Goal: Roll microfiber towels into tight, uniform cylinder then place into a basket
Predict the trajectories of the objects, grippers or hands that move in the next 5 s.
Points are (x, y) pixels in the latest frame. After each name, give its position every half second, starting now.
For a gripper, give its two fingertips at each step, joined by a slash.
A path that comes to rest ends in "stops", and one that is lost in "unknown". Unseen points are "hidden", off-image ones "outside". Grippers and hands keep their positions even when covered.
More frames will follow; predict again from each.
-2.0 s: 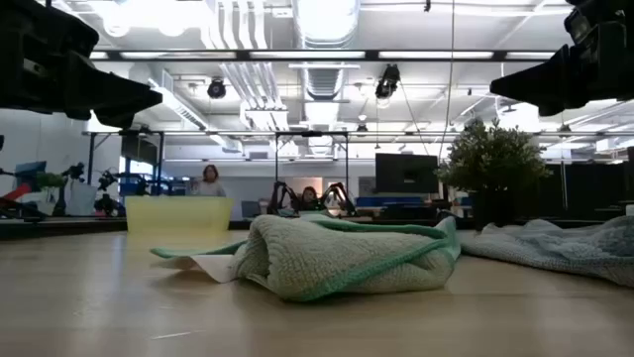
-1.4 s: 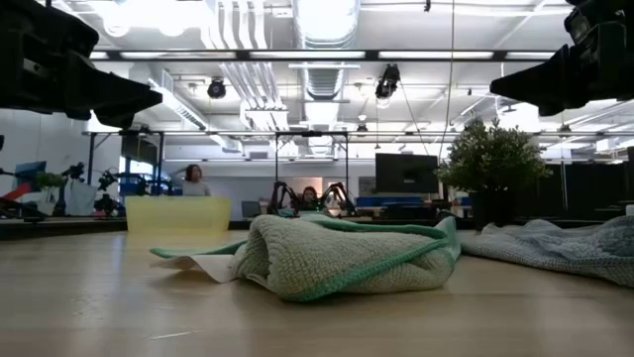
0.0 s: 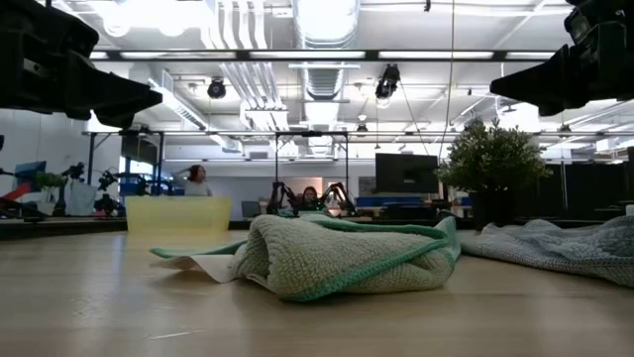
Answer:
left gripper: (161, 94)/(161, 99) (163, 88)/(163, 93) (159, 62)/(160, 66) (151, 23)/(154, 27) (160, 6)/(165, 13) (195, 23)/(201, 38) (226, 41)/(234, 64) (248, 69)/(255, 91) (270, 97)/(276, 119) (267, 93)/(268, 110) (267, 88)/(268, 106)
right gripper: (490, 84)/(490, 90) (490, 84)/(490, 90) (491, 72)/(491, 80) (493, 53)/(492, 62) (484, 50)/(483, 60) (458, 73)/(459, 81) (432, 95)/(435, 100) (409, 110)/(412, 115) (386, 124)/(389, 130) (354, 178)/(358, 182) (336, 207)/(341, 211)

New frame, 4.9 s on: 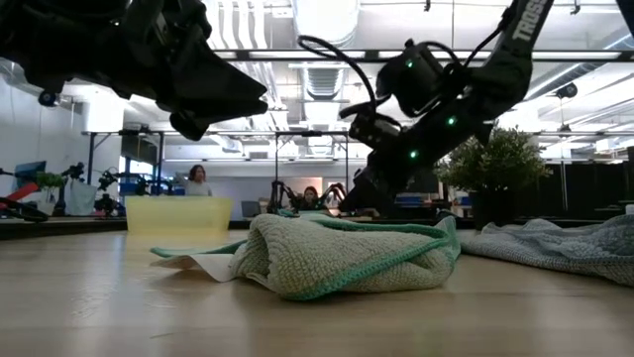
left gripper: (266, 89)/(267, 107) (269, 85)/(270, 103) (272, 76)/(273, 95) (272, 74)/(273, 93) (270, 76)/(271, 96) (263, 79)/(265, 102) (278, 88)/(277, 109) (278, 82)/(277, 103) (277, 76)/(277, 98) (276, 69)/(276, 92) (279, 65)/(279, 87)
right gripper: (338, 206)/(342, 210) (331, 210)/(336, 214) (331, 215)/(336, 218) (331, 218)/(336, 221) (332, 218)/(337, 221) (340, 221)/(346, 223) (343, 221)/(349, 224) (342, 221)/(349, 224) (342, 221)/(349, 224) (342, 221)/(349, 224) (337, 218)/(343, 221)

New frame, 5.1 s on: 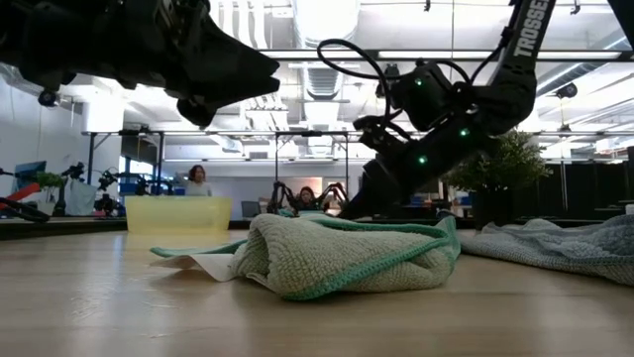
green microfiber towel: (327, 256) (327, 256) (327, 256) (326, 255) (325, 254) (326, 255) (326, 249) (322, 219) (329, 209) (333, 208) (337, 203)
left gripper: (279, 64)/(279, 85) (278, 66)/(279, 87) (276, 81)/(276, 98) (275, 99)/(274, 114) (278, 122)/(274, 137) (280, 131)/(274, 146) (280, 132)/(276, 147) (281, 131)/(277, 148) (273, 147)/(270, 162) (257, 175)/(256, 189) (252, 184)/(246, 199)
right gripper: (336, 217)/(342, 220) (336, 213)/(341, 217) (335, 212)/(340, 216) (329, 214)/(334, 218) (316, 221)/(323, 224) (327, 222)/(333, 225) (333, 189)/(337, 193) (353, 104)/(357, 108) (373, 77)/(377, 82) (381, 76)/(385, 81) (389, 62)/(393, 67)

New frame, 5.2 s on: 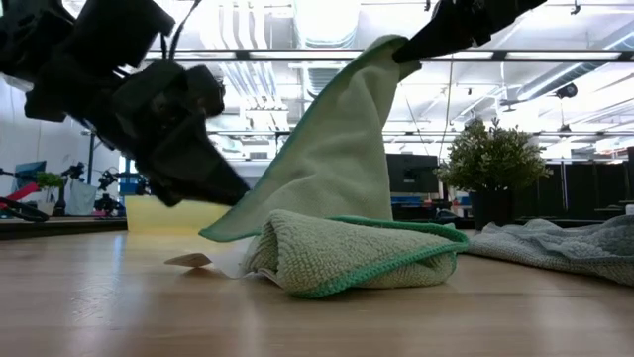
green microfiber towel: (339, 200) (341, 200) (341, 200) (341, 200) (342, 200) (336, 190) (323, 163) (306, 142) (277, 145) (290, 151) (249, 129)
left gripper: (250, 188)/(243, 203) (240, 231)/(237, 248) (241, 217)/(227, 234) (243, 220)/(232, 232) (245, 223)/(237, 230) (247, 224)/(240, 229) outside outside outside outside outside
right gripper: (392, 57)/(396, 61) (394, 59)/(398, 63) (394, 60)/(398, 64) (394, 60)/(398, 64) (394, 60)/(398, 64) (397, 51)/(400, 56) (402, 29)/(406, 34) (403, 11)/(406, 16) (381, 4)/(385, 9) (362, 15)/(365, 20) (351, 15)/(354, 20)

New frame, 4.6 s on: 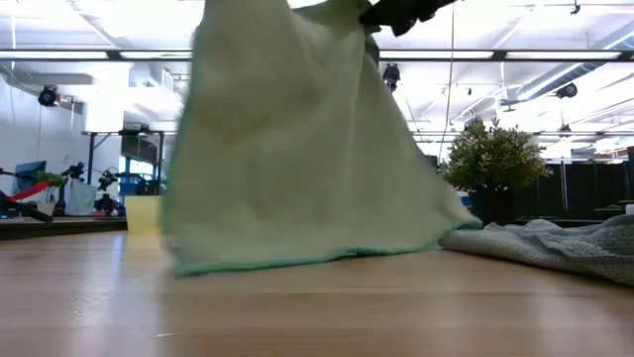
green microfiber towel: (295, 153) (238, 123) (263, 147) (246, 135) (228, 124) (284, 166) (258, 158) (245, 147) (236, 143) (250, 148) (259, 143)
right gripper: (359, 18)/(362, 23) (350, 15)/(353, 20) (357, 58)/(361, 62) outside outside outside (364, 32)/(368, 37) outside outside outside outside

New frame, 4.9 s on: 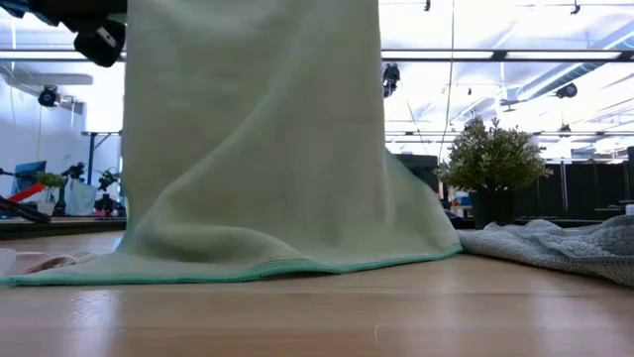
green microfiber towel: (258, 145) (265, 138) (266, 132) (204, 141) (135, 150) (125, 145) (122, 141) stops
right gripper: outside outside outside outside (381, 31)/(385, 38) (333, 77)/(339, 86) (293, 134)/(293, 154) (278, 177)/(268, 211) (278, 179)/(275, 199) (281, 183)/(280, 197) (284, 188)/(284, 197)

